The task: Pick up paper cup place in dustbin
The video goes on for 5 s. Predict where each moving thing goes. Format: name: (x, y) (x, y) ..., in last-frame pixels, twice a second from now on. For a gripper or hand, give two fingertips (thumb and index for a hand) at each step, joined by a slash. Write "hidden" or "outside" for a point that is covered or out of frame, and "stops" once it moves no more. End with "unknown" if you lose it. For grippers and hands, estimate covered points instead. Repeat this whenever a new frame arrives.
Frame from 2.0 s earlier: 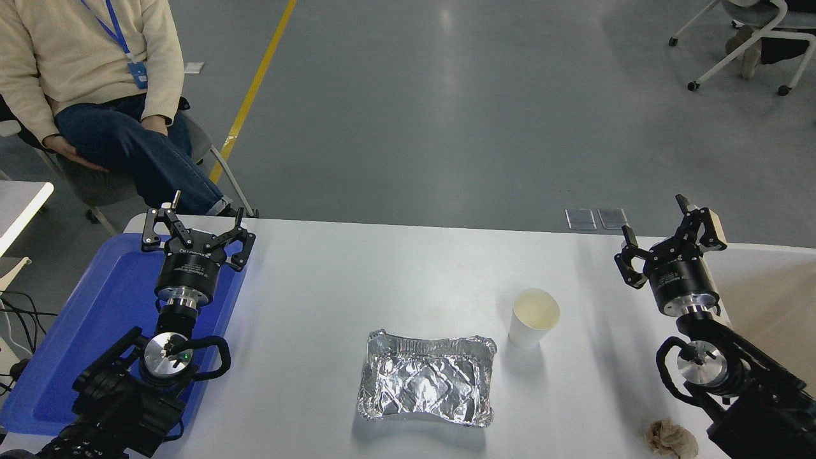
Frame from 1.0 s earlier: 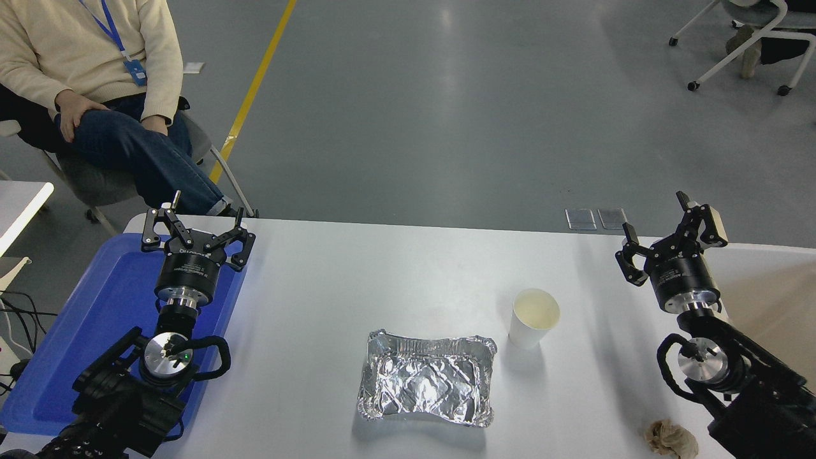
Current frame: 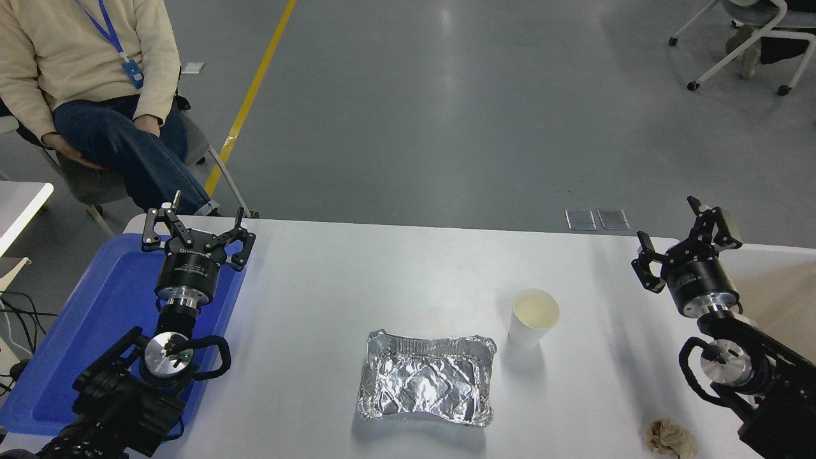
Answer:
left hand: (79, 153)/(103, 168) (65, 105)/(58, 142) (87, 97)/(54, 132) (89, 100)/(54, 130) (97, 103)/(53, 126) stops
right hand: (136, 125)/(149, 138) (117, 130)/(128, 145) stops
robot's right gripper: (685, 199)/(639, 231) (659, 194)/(644, 240) (639, 230)/(663, 271) (627, 252)/(680, 268) (608, 205)/(673, 197) (583, 196)/(647, 181) (571, 233)/(631, 221) (549, 268)/(601, 261) (526, 301)/(573, 294) (526, 308)/(572, 301) (550, 321)/(550, 321)

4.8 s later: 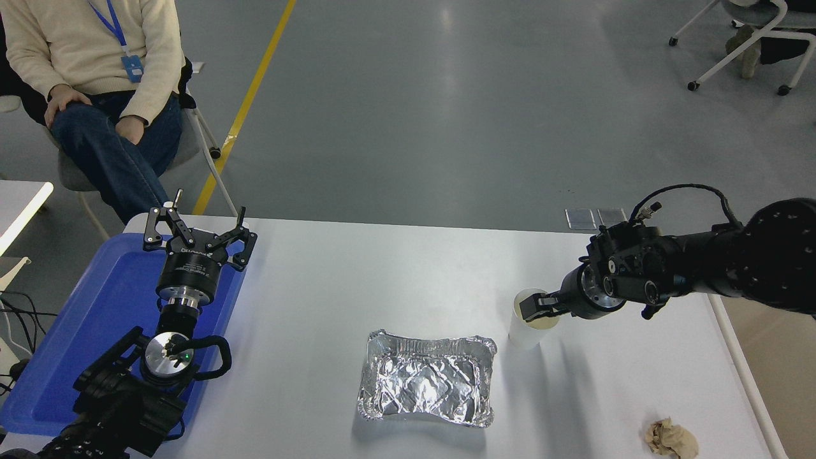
white paper cup: (533, 317) (533, 320) (536, 318) (555, 296) (584, 231) (599, 168) (640, 163) (715, 179) hidden hidden hidden
left hand: (92, 103)/(51, 124) (92, 103)/(51, 124) (92, 103)/(51, 124) (92, 103)/(51, 125) (89, 102)/(51, 130) (44, 117)/(37, 135) outside outside outside outside outside
right hand: (119, 128)/(130, 143) (119, 128)/(130, 143) (119, 128)/(130, 143) (119, 128)/(130, 143) (119, 128)/(130, 143) (125, 149)/(127, 167) (158, 158)/(163, 170) (169, 171)/(177, 182) (151, 191)/(162, 202) (152, 183)/(165, 197) (152, 192)/(161, 203)
robot's right gripper: (537, 315)/(563, 311) (551, 330)/(551, 330) (553, 321)/(553, 321) (574, 300)/(574, 300) (607, 235)/(607, 235) (626, 167)/(626, 167) (641, 158)/(641, 158) (743, 176)/(743, 176) outside outside outside

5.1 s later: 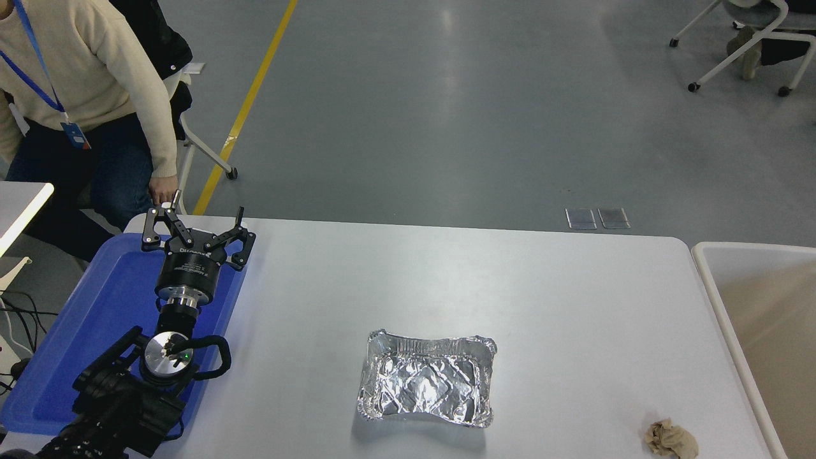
left hand: outside outside (28, 120)/(23, 135) (66, 121)/(70, 140) outside (27, 115)/(20, 134) (36, 142)/(19, 167) (35, 169)/(8, 179) (30, 174)/(2, 180) (35, 170)/(7, 180) (38, 168)/(10, 179)
right hand: (152, 195)/(159, 205) (142, 171)/(153, 190) (73, 141)/(81, 155) (64, 128)/(63, 144) (68, 132)/(70, 150) (76, 143)/(79, 159) (95, 154)/(98, 172) (102, 164)/(104, 187) (109, 168)/(111, 190) (124, 174)/(104, 192) (124, 172)/(105, 189)
robot's right gripper: outside outside outside outside outside outside (812, 351)/outside (773, 372)/outside (803, 360)/outside (751, 268)/outside (620, 218)/(689, 209)

